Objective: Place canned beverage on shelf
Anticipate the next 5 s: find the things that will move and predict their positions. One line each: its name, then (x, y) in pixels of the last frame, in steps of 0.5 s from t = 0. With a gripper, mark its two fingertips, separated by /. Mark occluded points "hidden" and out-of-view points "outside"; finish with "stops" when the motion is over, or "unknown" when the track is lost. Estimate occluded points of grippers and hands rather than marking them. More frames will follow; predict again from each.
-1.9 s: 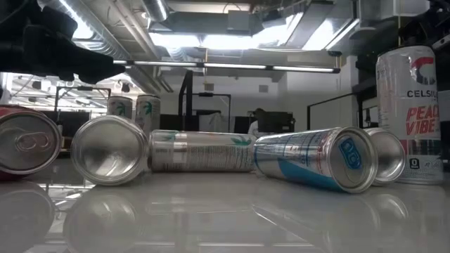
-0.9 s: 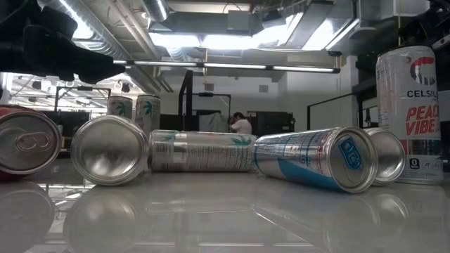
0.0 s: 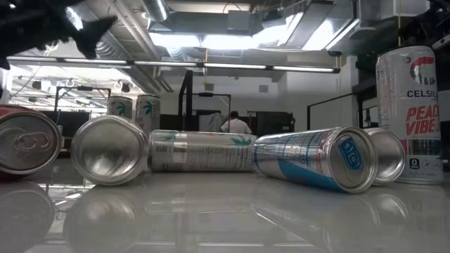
white Celsius Peach Vibe can: (120, 127) (120, 127) (120, 127) (120, 127) (120, 127) (120, 127) (120, 127) (120, 127) (117, 126) (114, 123) (110, 120)
robot's left gripper: (117, 15)/outside (116, 7)/outside (144, 16)/(154, 1) (155, 24)/(163, 14) (127, 75)/(127, 70) (121, 86)/(115, 82) (123, 94)/(117, 89) (126, 101)/(118, 97) (117, 113)/(111, 109) (119, 114)/(116, 111) (111, 109)/(111, 106)

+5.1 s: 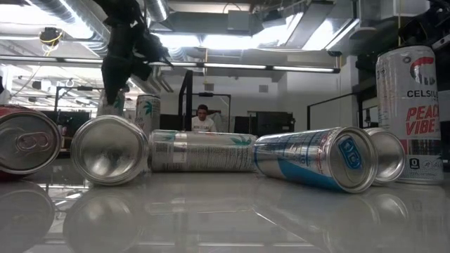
white Celsius Peach Vibe can: (109, 119) (131, 82) (156, 53) (194, 62) (206, 85) (204, 100) (198, 105) (198, 105) (197, 105) (200, 106) (202, 109)
robot's left gripper: (110, 105)/(110, 102) (127, 70)/(130, 66) (146, 35)/(153, 31) (186, 47)/(194, 39) (197, 74)/(206, 68) (194, 89)/(205, 84) (188, 93)/(199, 89) (188, 93)/(199, 90) (189, 94)/(202, 89) (195, 93)/(208, 89) (195, 93)/(208, 89)

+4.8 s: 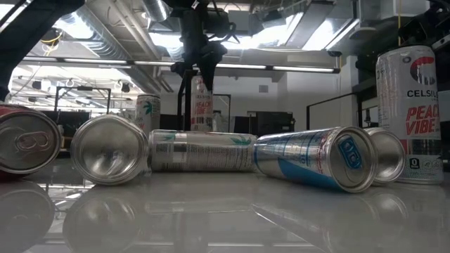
robot's left gripper: (195, 93)/(208, 89) (196, 93)/(208, 89) (196, 92)/(209, 87) (196, 92)/(209, 87) (196, 92)/(209, 87) (196, 92)/(209, 87) (195, 92)/(208, 87) (194, 93)/(211, 86) (193, 76)/(209, 66) (176, 36)/(189, 20) outside
robot's right gripper: (358, 65)/(357, 66) (358, 65)/(357, 66) (358, 65)/(357, 66) (358, 65)/(357, 66) (358, 65)/(357, 66) (358, 65)/(357, 66) (358, 65)/(357, 66) (358, 65)/(357, 66) (361, 34)/(359, 36) outside outside

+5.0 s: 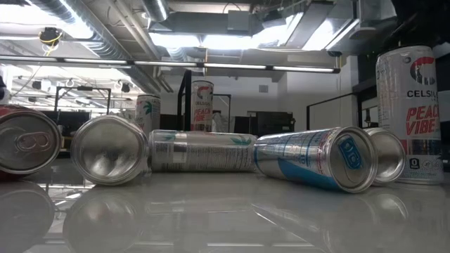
white Celsius Peach Vibe can: (410, 115) (410, 115) (410, 115) (410, 115) (410, 115) (410, 115) (410, 115) (410, 115) (409, 115) (408, 113) (348, 73)
blue and silver Red Bull can: (318, 159) (318, 159) (318, 159) (318, 159) (318, 159) (318, 159) (318, 159) (318, 159) (318, 159) (318, 159) (303, 158)
white and silver can: (357, 155) (357, 155) (357, 155) (357, 155) (357, 155) (357, 155) (357, 155) (357, 155) (357, 155) (357, 155) (339, 155)
robot's left gripper: outside outside (146, 14)/outside stops
robot's right gripper: outside outside outside outside outside outside/(384, 9) (422, 19)/(402, 43) (425, 49)/(405, 66) (417, 76)/(399, 88) (407, 72)/(394, 83) (344, 36)/(337, 54)

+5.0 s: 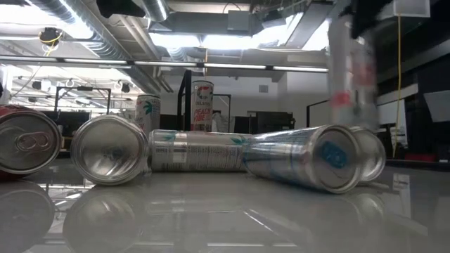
white Celsius Peach Vibe can: (353, 76) (296, 62) (267, 83) (247, 100) (234, 105) (231, 110) (228, 111) stops
blue and silver Red Bull can: (305, 158) (267, 158) (215, 157) (171, 157) (150, 157) stops
white and silver can: (341, 155) (317, 155) (309, 155) stops
dented silver can: (110, 150) (110, 150) (107, 150) (91, 150) (74, 149) stops
robot's left gripper: (145, 16)/outside (145, 16)/outside (147, 13)/outside (150, 13)/outside (150, 13)/outside (150, 13)/outside (150, 13)/outside (150, 13)/outside (150, 13)/outside (150, 13)/outside (154, 7)/outside
robot's right gripper: (349, 39)/(342, 56) (296, 31)/(294, 44) (269, 64)/(268, 71) (250, 80)/(250, 85) (236, 87)/(236, 90) (233, 94)/(233, 97) (230, 96)/(230, 98) (229, 96)/(229, 98) (228, 94)/(228, 97) (229, 95)/(229, 98) (241, 82)/(241, 83)

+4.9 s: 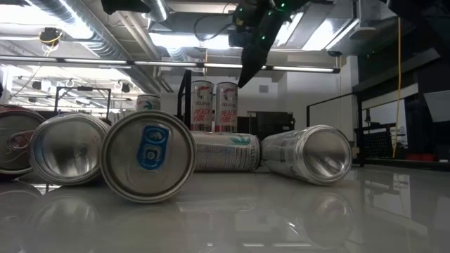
white Celsius Peach Vibe can: (148, 127) (148, 127) (148, 127) (148, 127) (148, 127) (148, 127) (148, 127) (148, 127) (146, 127) (142, 96) (137, 64)
robot's left gripper: (152, 11)/outside (160, 5)/outside (160, 25)/(172, 0) (143, 60)/(157, 49) (145, 84)/(158, 77) (143, 98)/(158, 96) (139, 108)/(154, 108) (139, 111)/(155, 111) (140, 109)/(152, 108) (135, 79)/(149, 72) (124, 52)/(138, 40)
robot's right gripper: (239, 86)/(239, 87) (258, 47)/(260, 53) (269, 3)/(267, 21) outside/(262, 3) outside/(262, 3) outside/(262, 3) outside/(262, 3) outside/(262, 3) outside/(262, 3) outside outside

